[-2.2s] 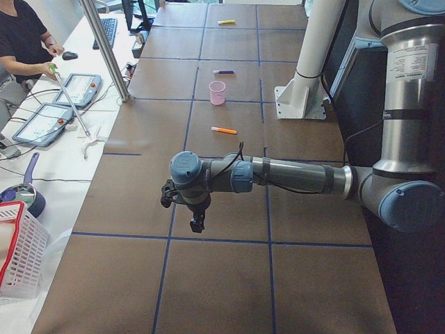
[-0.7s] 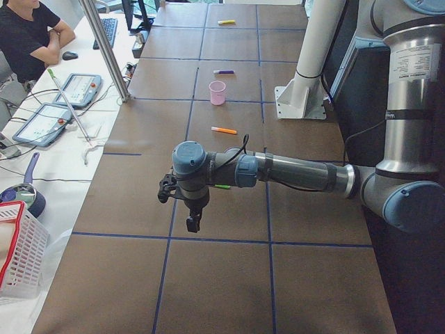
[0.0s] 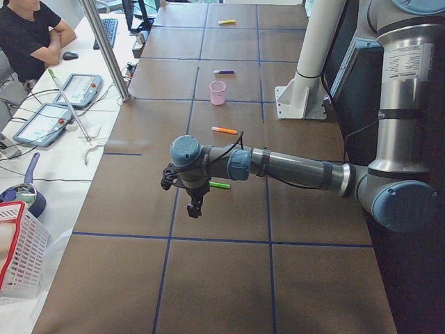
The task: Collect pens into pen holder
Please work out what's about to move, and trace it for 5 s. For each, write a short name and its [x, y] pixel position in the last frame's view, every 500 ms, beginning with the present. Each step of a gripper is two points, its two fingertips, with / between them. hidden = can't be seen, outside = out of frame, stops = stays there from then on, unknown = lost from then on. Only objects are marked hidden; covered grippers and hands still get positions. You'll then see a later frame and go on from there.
green pen: [216, 184] [216, 184] [216, 184] [216, 184] [216, 184] [216, 175] [214, 160] [213, 144] [212, 125] [211, 103] [211, 80]
robot's left gripper: [199, 214]/[207, 192] [206, 194]/[212, 175] [202, 188]/[207, 171] [206, 189]/[211, 173] [210, 190]/[214, 177] [211, 188]/[214, 181] [212, 184]/[213, 182] [209, 161]/[210, 158] [211, 114]/[213, 112] [212, 86]/[214, 83] [208, 69]/[210, 67]

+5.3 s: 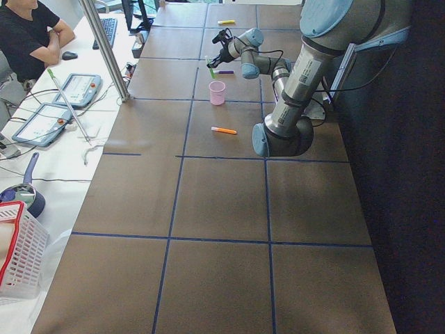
green pen: [210, 68] [215, 77] [220, 86] [218, 90] hidden hidden hidden hidden hidden hidden hidden
robot's left gripper: [208, 68]/[210, 66] [215, 78]/[216, 76] [218, 79]/[222, 75] [212, 74]/[218, 65] [205, 91]/[207, 76] [206, 92]/[207, 76] [207, 92]/[207, 76] stops
robot's right gripper: [233, 4]/outside [233, 4]/outside [232, 5]/[232, 1] [231, 11]/[230, 7] [223, 21]/[223, 17] [223, 27]/[223, 23] stops

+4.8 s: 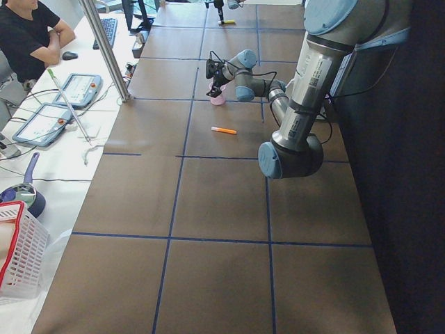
yellow pen: [227, 22] [228, 22] [225, 18] [221, 14] [217, 19] [214, 30] [210, 41] [210, 54] [211, 66] [211, 77] hidden
robot's left gripper: [207, 95]/[208, 79] [208, 95]/[208, 79] [208, 95]/[208, 79] [208, 94]/[208, 78] [208, 94]/[208, 78] [207, 94]/[208, 78] [208, 99]/[208, 83] [210, 107]/[211, 90] [211, 107]/[212, 90] [211, 107]/[212, 90] [212, 111]/[213, 95]
robot's right gripper: [222, 26]/[222, 25] [224, 25]/[224, 24] [222, 23]/[222, 22] [218, 17]/[218, 17] [210, 10]/[209, 9] [202, 14]/[202, 14] [201, 35]/[201, 35] [206, 58]/[206, 58] [206, 68]/[207, 68] [208, 74]/[209, 73] [213, 73]/[214, 71]

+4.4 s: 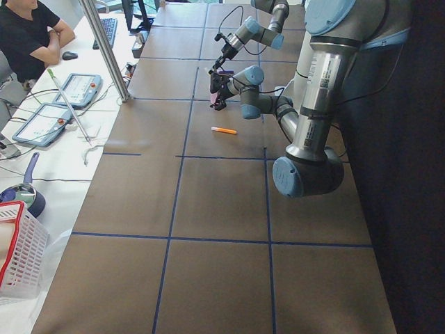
orange pen: [224, 130] [224, 130] [224, 130] [224, 130] [224, 130] [224, 130] [224, 130] [224, 130] [224, 130] [224, 127] [221, 106]
robot's left gripper: [211, 107]/[212, 90] [212, 110]/[213, 93] [211, 118]/[213, 104] [212, 126]/[216, 114] [215, 127]/[218, 115] [215, 130]/[219, 119] [216, 133]/[219, 125] [217, 134]/[219, 127] [218, 133]/[220, 129] [219, 131]/[220, 129] [218, 110]/[219, 108]
robot's right gripper: [208, 73]/[208, 73] [212, 74]/[213, 72] [215, 64]/[216, 62] [219, 55]/[220, 54] [224, 49]/[225, 48] stops

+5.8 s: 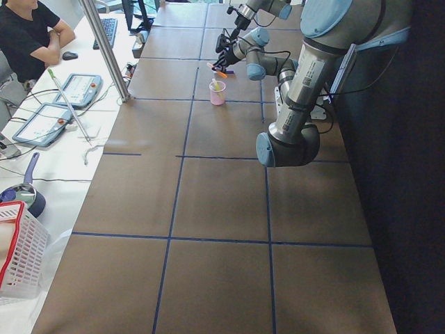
orange pen: [217, 70] [214, 74] [212, 79] [216, 84] [218, 88] stops
robot's left gripper: [212, 71]/[213, 68] [210, 74]/[211, 72] [208, 79]/[208, 76] [211, 78]/[213, 65] [214, 77]/[217, 62] [219, 92]/[221, 77] [220, 94]/[223, 79] [220, 95]/[223, 80] [220, 95]/[222, 80] [220, 97]/[223, 82] [221, 101]/[223, 86]
robot's right gripper: [225, 47]/[227, 45] [225, 50]/[227, 47] [225, 50]/[227, 47] [226, 54]/[229, 50] [224, 58]/[227, 53] [221, 62]/[222, 54] [217, 70]/[217, 61] [218, 74]/[218, 68] [221, 75]/[220, 71] stops

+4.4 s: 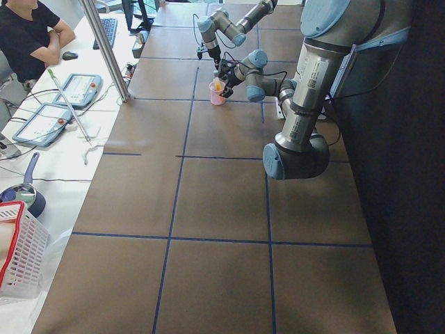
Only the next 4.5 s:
purple pen: [224, 72] [223, 69] [222, 66] [220, 64] [218, 65] [215, 67] hidden hidden hidden [221, 90]
robot's left gripper: [220, 96]/[223, 82] [221, 101]/[223, 86] [221, 102]/[223, 87] [221, 100]/[224, 85] [221, 101]/[224, 86] [220, 105]/[223, 90] [218, 105]/[221, 90] [208, 107]/[211, 92] [190, 126]/[196, 112] [174, 144]/[183, 130]
robot's right gripper: [221, 74]/[221, 71] [221, 74]/[221, 72] [219, 71]/[219, 69] [217, 63]/[218, 61] [213, 59]/[213, 58] [212, 64]/[213, 63] [212, 71]/[213, 70] [214, 74]/[215, 72] [218, 62]/[220, 58] [212, 48]/[213, 42]

